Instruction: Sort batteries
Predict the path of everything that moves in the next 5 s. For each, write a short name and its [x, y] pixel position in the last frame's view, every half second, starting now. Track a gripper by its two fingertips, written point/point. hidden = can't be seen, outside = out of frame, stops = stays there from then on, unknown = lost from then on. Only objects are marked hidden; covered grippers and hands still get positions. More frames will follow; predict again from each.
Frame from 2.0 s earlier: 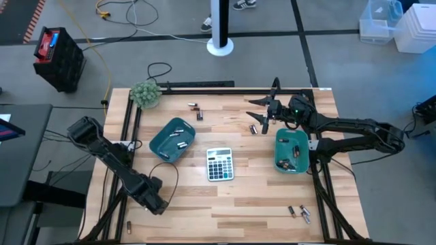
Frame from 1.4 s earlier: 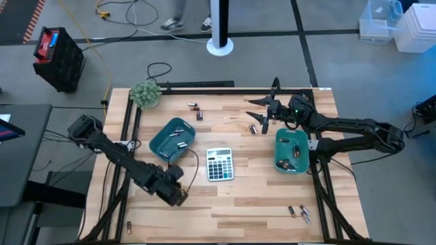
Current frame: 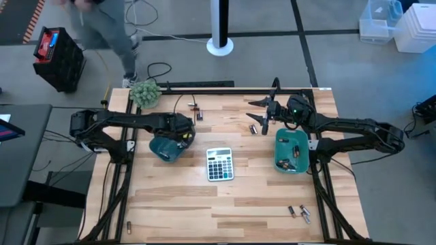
robot's left gripper: [178, 132]/[181, 134] [183, 127]/[188, 132] [186, 103]/[190, 108] [188, 97]/[190, 103] [189, 101]/[191, 107] [191, 100]/[192, 105] [192, 102]/[193, 107] [192, 104]/[193, 109] [193, 106]/[193, 108] [197, 97]/[197, 99] [188, 109]/[188, 110]

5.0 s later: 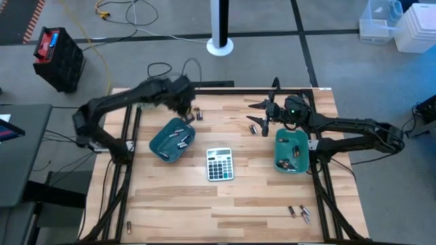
robot's left gripper: [188, 109]/[188, 110] [170, 140]/[171, 141] [163, 139]/[169, 146] [152, 161]/[157, 166] [143, 199]/[147, 204] [141, 218]/[147, 229] [129, 225]/[135, 239] [123, 224]/[128, 239] [125, 222]/[128, 236] [126, 220]/[130, 234] [127, 219]/[129, 232]

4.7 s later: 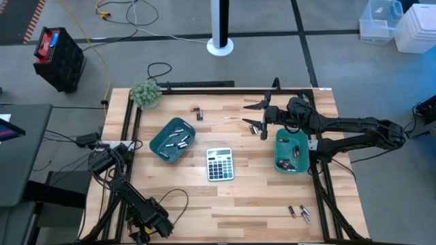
black and copper battery: [129, 227] [129, 227] [131, 224] [137, 219] hidden hidden hidden hidden [266, 140] [283, 143] [283, 146]
robot's left gripper: [127, 219]/[130, 234] [127, 220]/[129, 231] [128, 219]/[130, 230] [133, 215]/[135, 226] [150, 204]/[150, 215] [176, 190]/[176, 201] [202, 165]/[204, 175] [236, 150]/[238, 160] [262, 136]/[263, 146] [286, 139]/[286, 149] [287, 140]/[287, 151]
robot's right gripper: [242, 120]/[244, 108] [242, 119]/[244, 108] [242, 119]/[244, 107] [242, 119]/[244, 107] [242, 119]/[244, 108] [242, 119]/[244, 107] [247, 128]/[246, 114] [276, 128]/[275, 112] [287, 130]/[284, 113] stops

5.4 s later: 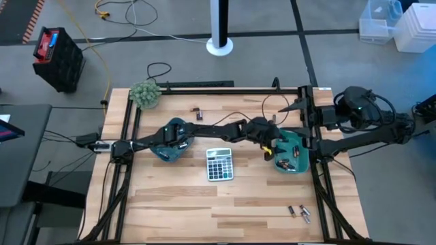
robot's left gripper: [287, 138]/[287, 151] [285, 125]/[285, 138] [286, 119]/[286, 127] [241, 108]/[241, 108] [208, 113]/[208, 113] [197, 112]/[197, 112] stops
robot's right gripper: [282, 129]/[281, 112] [284, 112]/[285, 96] [280, 100]/[284, 86] [265, 101]/[268, 90] [267, 100]/[274, 95] [268, 111]/[275, 107] [272, 118]/[281, 115] [271, 119]/[279, 117] [272, 120]/[275, 119] [271, 119]/[272, 118] [267, 111]/[268, 110]

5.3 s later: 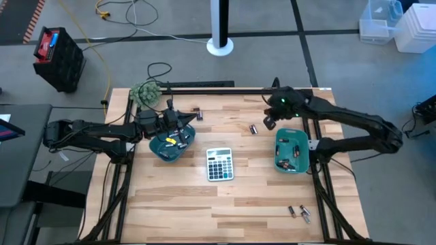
robot's right gripper: [265, 113]/[265, 112] [280, 137]/[281, 136] [284, 143]/[289, 138] [251, 128]/[255, 118] [227, 117]/[229, 107] [218, 115]/[220, 106] [207, 119]/[207, 109] [204, 118]/[204, 108] [206, 107]/[208, 98] [217, 109]/[219, 100] [217, 110]/[219, 100]

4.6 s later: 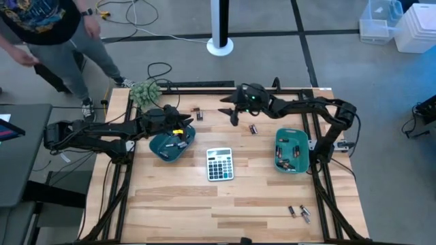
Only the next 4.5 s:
robot's left gripper: [192, 116]/[194, 119] [190, 111]/[193, 114] [190, 110]/[192, 113] [190, 111]/[193, 114] [190, 105]/[192, 108] [186, 101]/[189, 103] [185, 101]/[188, 103] [183, 96]/[186, 98] [194, 93]/[197, 95] [198, 98]/[200, 101]
robot's right gripper: [218, 110]/[220, 101] [217, 109]/[219, 100] [217, 109]/[219, 100] [217, 108]/[219, 99] [227, 104]/[230, 95] [227, 105]/[230, 96] [227, 106]/[230, 96] [227, 104]/[230, 95] [229, 103]/[232, 93] [230, 101]/[233, 92]

